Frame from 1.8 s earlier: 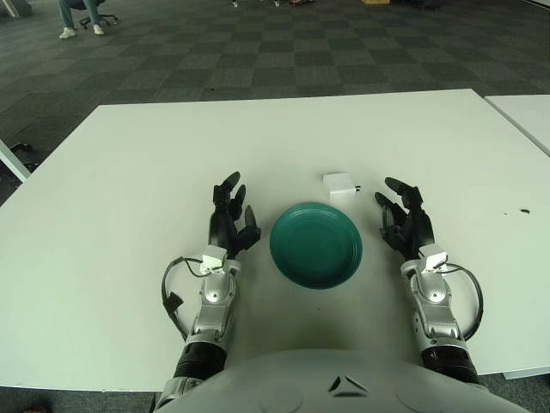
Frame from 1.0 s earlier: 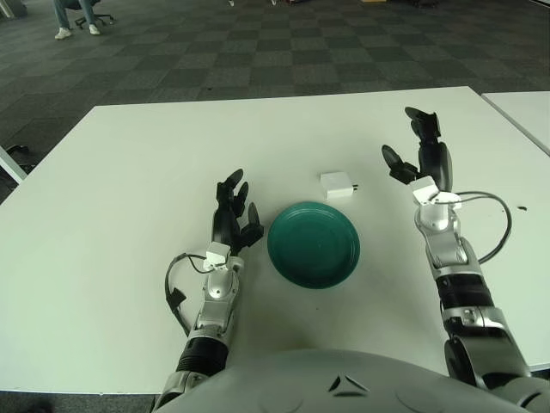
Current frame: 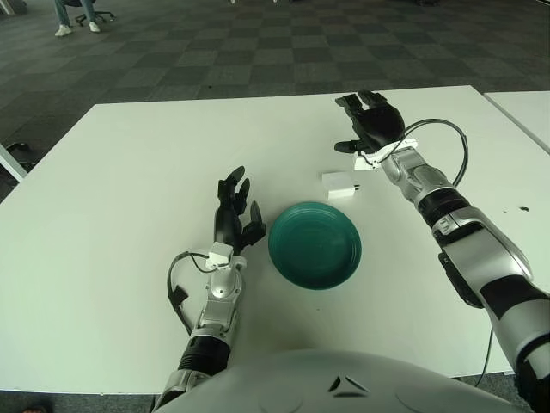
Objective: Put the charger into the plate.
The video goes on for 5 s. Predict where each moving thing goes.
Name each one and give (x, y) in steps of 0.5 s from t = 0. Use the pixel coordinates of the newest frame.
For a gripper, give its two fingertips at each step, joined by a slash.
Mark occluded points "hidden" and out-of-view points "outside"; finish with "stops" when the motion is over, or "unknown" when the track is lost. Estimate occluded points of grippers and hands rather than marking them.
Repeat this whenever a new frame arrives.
left gripper: (254, 201)/(243, 167) (254, 204)/(246, 170) (255, 206)/(249, 172) stops
right gripper: (334, 147)/(336, 101) (334, 159)/(333, 114) (334, 170)/(330, 127) (335, 177)/(329, 136) (334, 181)/(329, 142) (332, 183)/(327, 145) (330, 184)/(325, 147) (329, 186)/(323, 149) (329, 190)/(321, 153) stops

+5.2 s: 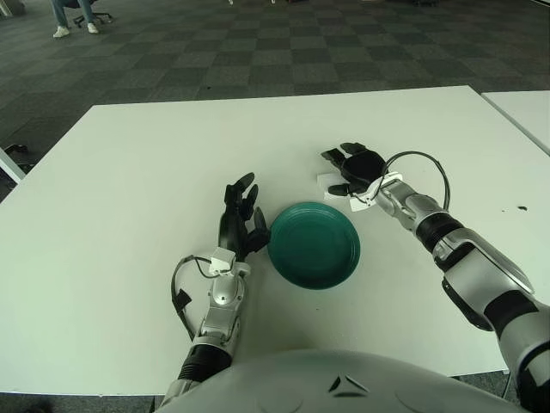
right gripper: (328, 190)/(321, 154) (327, 188)/(322, 153) (327, 188)/(321, 153) (329, 191)/(321, 156) (330, 194)/(321, 159) (331, 197)/(321, 162) (331, 197)/(321, 162) (333, 198)/(323, 165) (339, 199)/(324, 167) (343, 200)/(326, 169) (342, 202)/(326, 169)

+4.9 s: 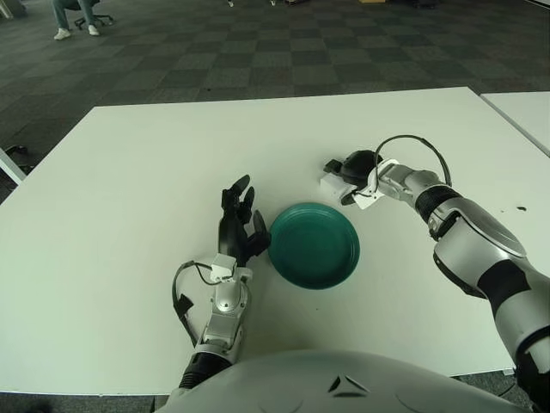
white charger: (338, 186) (340, 185) (342, 185) (349, 175) (360, 158) (361, 133) (341, 163) (325, 198) (322, 212) (319, 221) (316, 221)
right gripper: (342, 203)/(325, 169) (339, 199)/(330, 169) (341, 200)/(332, 170) (346, 189)/(340, 161) (355, 171)/(350, 144) (356, 149)/(350, 119) (341, 183)/(325, 151) (330, 218)/(306, 187) (328, 231)/(301, 202) (326, 239)/(296, 210) (324, 240)/(292, 208)

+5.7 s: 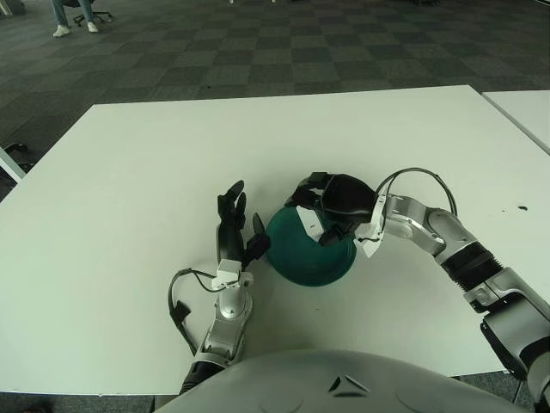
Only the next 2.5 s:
white charger: (313, 222) (308, 225) (304, 228) (299, 231) stops
left gripper: (255, 213)/(242, 181) (254, 211)/(241, 176) (254, 209)/(241, 172) stops
right gripper: (321, 243)/(286, 205) (323, 238)/(286, 193) (325, 233)/(286, 181) (327, 228)/(286, 169) (357, 185)/(342, 131) (384, 182)/(379, 139)

